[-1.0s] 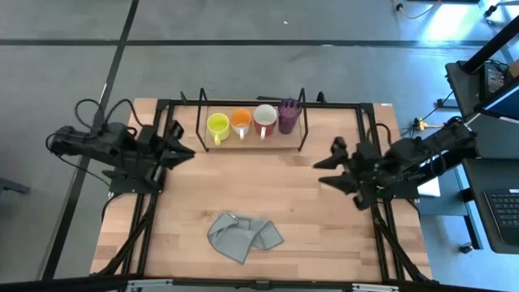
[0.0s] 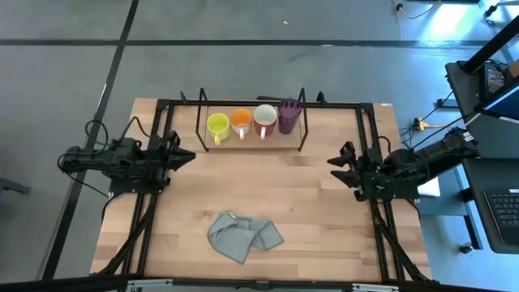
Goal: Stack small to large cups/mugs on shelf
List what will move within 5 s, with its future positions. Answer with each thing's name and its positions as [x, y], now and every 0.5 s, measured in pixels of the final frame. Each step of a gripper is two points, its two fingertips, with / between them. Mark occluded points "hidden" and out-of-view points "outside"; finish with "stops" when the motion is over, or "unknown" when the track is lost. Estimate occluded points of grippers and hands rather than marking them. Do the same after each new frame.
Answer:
robot's left gripper: [196, 155]/[196, 156] [204, 160]/[204, 162] stops

